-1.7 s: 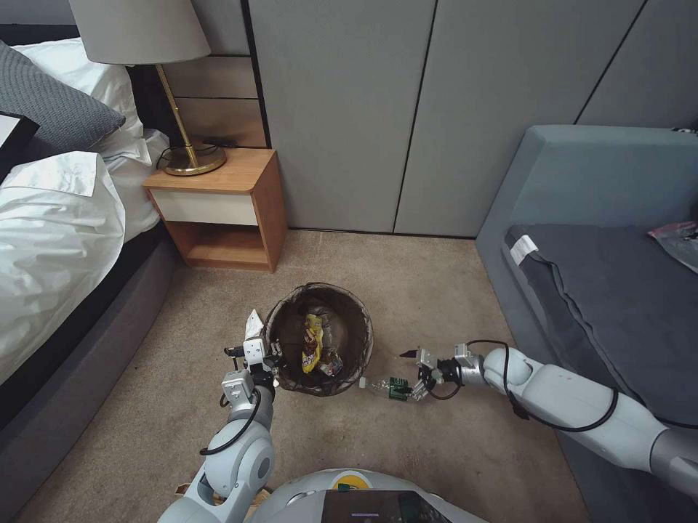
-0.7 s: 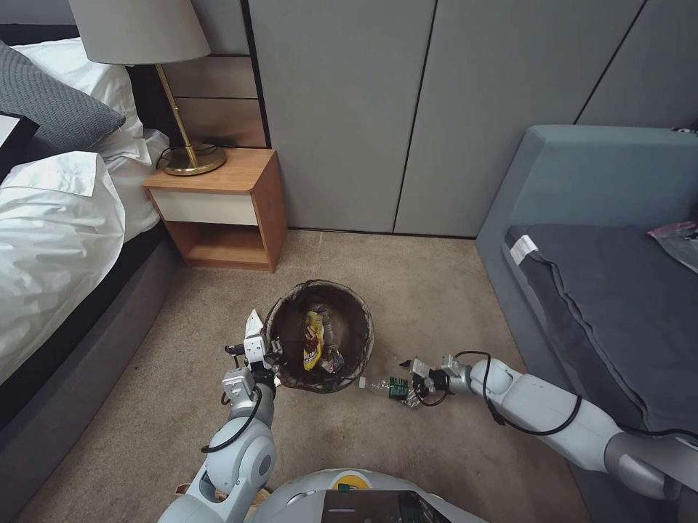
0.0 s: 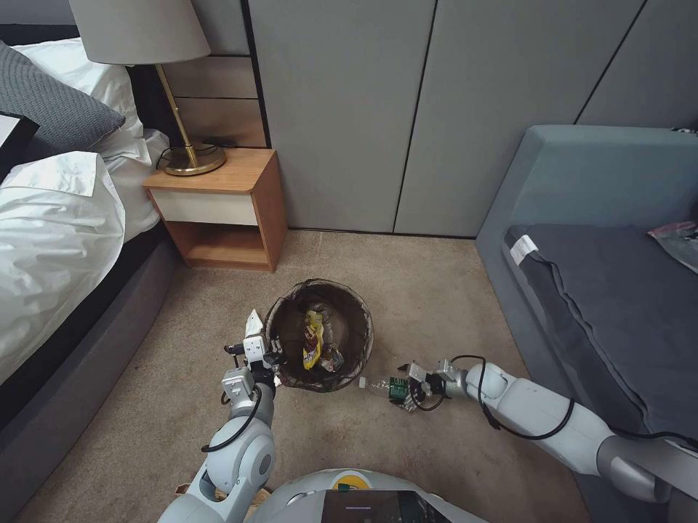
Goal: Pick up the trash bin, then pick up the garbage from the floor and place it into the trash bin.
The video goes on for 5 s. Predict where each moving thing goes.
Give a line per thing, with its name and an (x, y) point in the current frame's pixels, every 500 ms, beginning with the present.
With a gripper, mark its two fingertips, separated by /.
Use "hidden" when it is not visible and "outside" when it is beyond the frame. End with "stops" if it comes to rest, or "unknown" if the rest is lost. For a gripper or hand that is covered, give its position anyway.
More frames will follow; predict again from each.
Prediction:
round trash bin with dark liner: (318, 335) (318, 334) (319, 334) (320, 336) (321, 338) (323, 341) stops
clear plastic bottle with green label: (390, 388) (390, 387) (391, 379) (401, 344) (411, 309) (402, 286) (381, 271) (360, 257) (342, 273) (326, 312) (324, 315)
robot's right gripper: (399, 369)/(391, 401) (395, 375)/(390, 397) (392, 385)/(390, 394) (391, 367)/(388, 377) (409, 324)/(403, 331) (424, 257)/(414, 262) (428, 204)/(416, 209) (371, 233)/(359, 241) (345, 287)/(335, 297) (331, 316)/(321, 325) (332, 315)/(317, 330)

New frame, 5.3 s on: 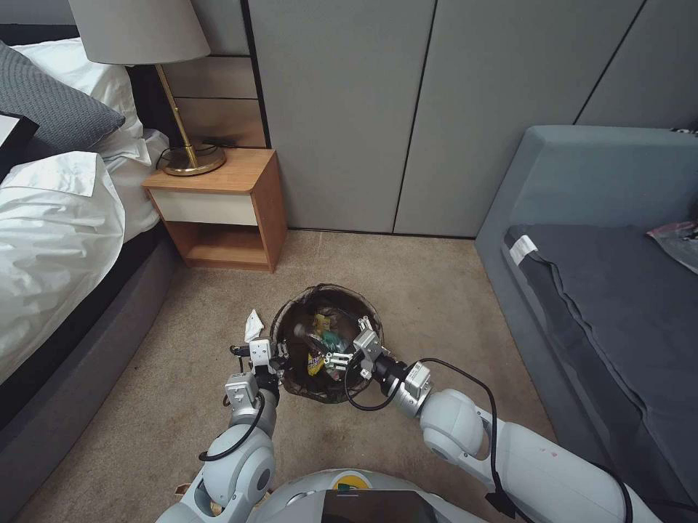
clear plastic bottle with green label: (322, 337) (321, 327) (320, 327) (318, 325) stops
red and white paper carton: hidden hidden hidden hidden hidden hidden hidden hidden hidden (374, 358) (410, 366)
crumpled white tissue: (254, 325) (254, 325) (254, 325) (254, 325) (254, 325) (254, 325) (254, 325) hidden hidden hidden (403, 318)
robot's right gripper: (340, 310)/(313, 337) (342, 310)/(310, 343) (347, 286)/(312, 318) (446, 234)/(401, 245) (458, 277)/(413, 285) (456, 287)/(412, 294) (454, 290)/(409, 296) (452, 291)/(408, 297) (456, 290)/(412, 295) stops

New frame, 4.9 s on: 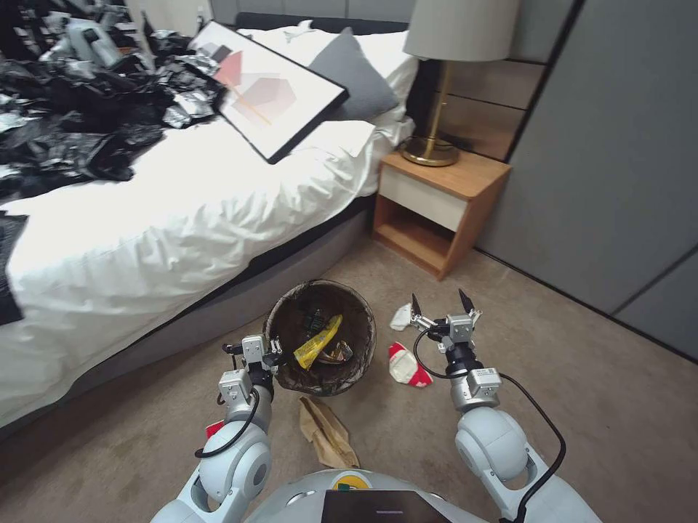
red and white paper carton: (408, 365) (417, 368) stops
crumpled white tissue: (401, 317) (411, 320) (417, 321) stops
robot's right gripper: (458, 290)/(414, 294) (465, 289)/(420, 293) (475, 302)/(430, 302) (485, 309)/(442, 313) (455, 309)/(420, 320) (450, 309)/(420, 322) (442, 320)/(415, 332) (430, 335)/(406, 348) (436, 346)/(412, 359) (438, 353)/(413, 366) (434, 358)/(412, 370)

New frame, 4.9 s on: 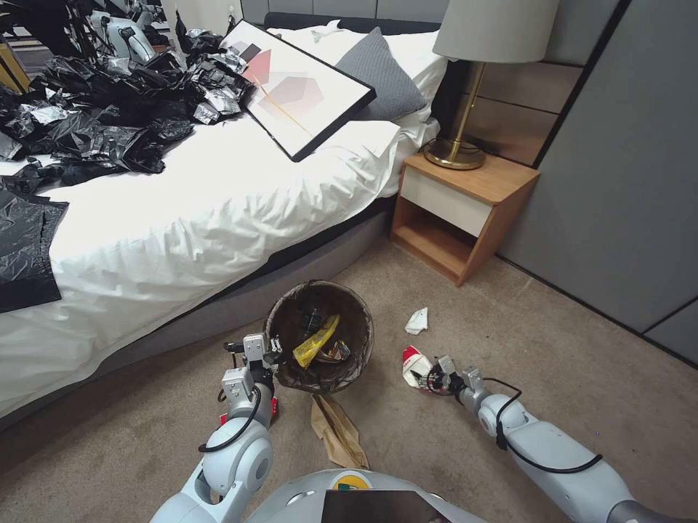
round trash bin with dark liner: (320, 337) (317, 337) (317, 336) (318, 336) (320, 337) (321, 339) (325, 345) (330, 348) stops
clear plastic bottle with green label: (313, 319) (311, 319) (311, 318) (312, 318) (313, 319) (314, 321) (318, 328) (323, 332) (326, 332) hidden hidden
red and white paper carton: (422, 369) (417, 369) (411, 373) (412, 369) (414, 337) (414, 300) (411, 241) (379, 220) (353, 256) (338, 300) (334, 323)
robot's left gripper: (277, 325)/(278, 325) (276, 324)/(277, 324) (276, 324)/(277, 324) (277, 324)/(278, 324) (277, 324)/(278, 324) (278, 325)/(280, 325) (283, 330)/(284, 330) (290, 334)/(291, 334) (293, 332)/(294, 332) stops
robot's right gripper: (436, 357)/(412, 370) (425, 362)/(413, 369) (417, 365)/(417, 365) (417, 362)/(417, 362) (418, 335)/(418, 335) (424, 306)/(424, 306) (427, 243)/(427, 243) (404, 207)/(404, 207) (366, 253)/(365, 253) (351, 295)/(351, 295) (343, 320)/(343, 320)

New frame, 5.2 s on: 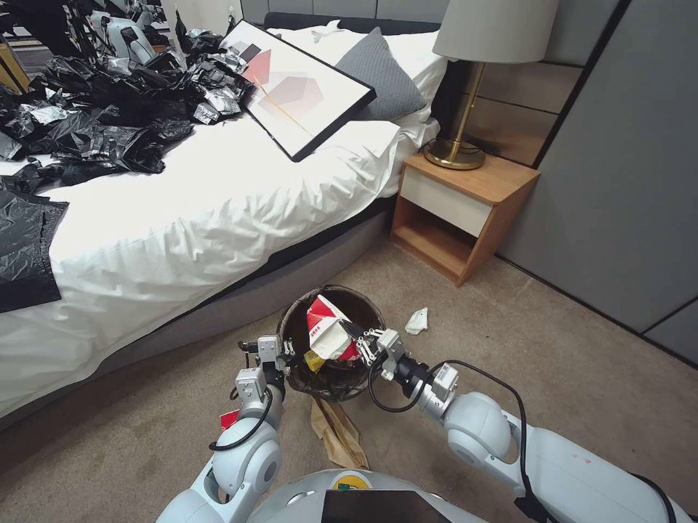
red and white paper carton: (333, 329) (337, 334) (337, 341) stops
crumpled white tissue: (417, 321) (417, 321) (417, 321) (417, 321) (417, 321) (417, 321) (417, 321) (417, 323) (420, 333) (425, 354) (423, 356)
robot's right gripper: (343, 323)/(342, 323) (345, 319)/(342, 322) (356, 308)/(335, 327) (389, 259)/(351, 282) (467, 225)/(420, 233) (500, 260)/(452, 262) (483, 290)/(438, 295) (476, 302)/(432, 307) stops

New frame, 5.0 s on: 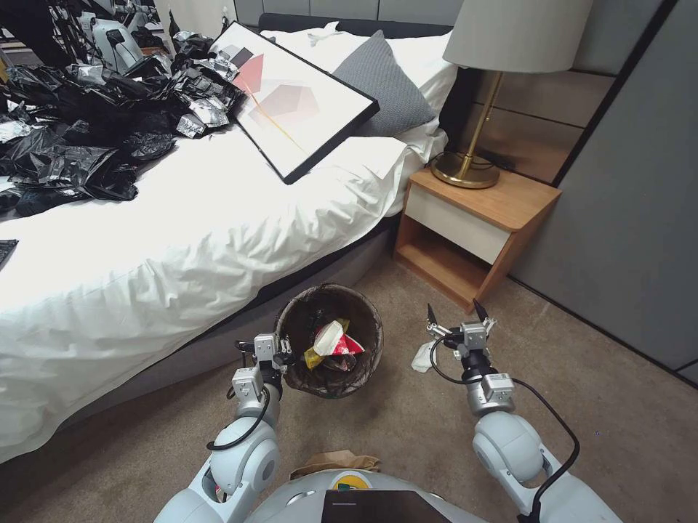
crumpled white tissue: (423, 356) (423, 356) (423, 356) (423, 356) (423, 356) (423, 356) (424, 356) (425, 356) (426, 356) (430, 345) (432, 339)
robot's right gripper: (474, 298)/(430, 303) (473, 296)/(430, 302) (454, 319)/(419, 323) (447, 328)/(415, 331) (435, 338)/(404, 340) (430, 345)/(400, 345) (444, 344)/(412, 344) (434, 354)/(407, 355) (425, 354)/(414, 354) (420, 351)/(420, 351) (434, 314)/(434, 314)

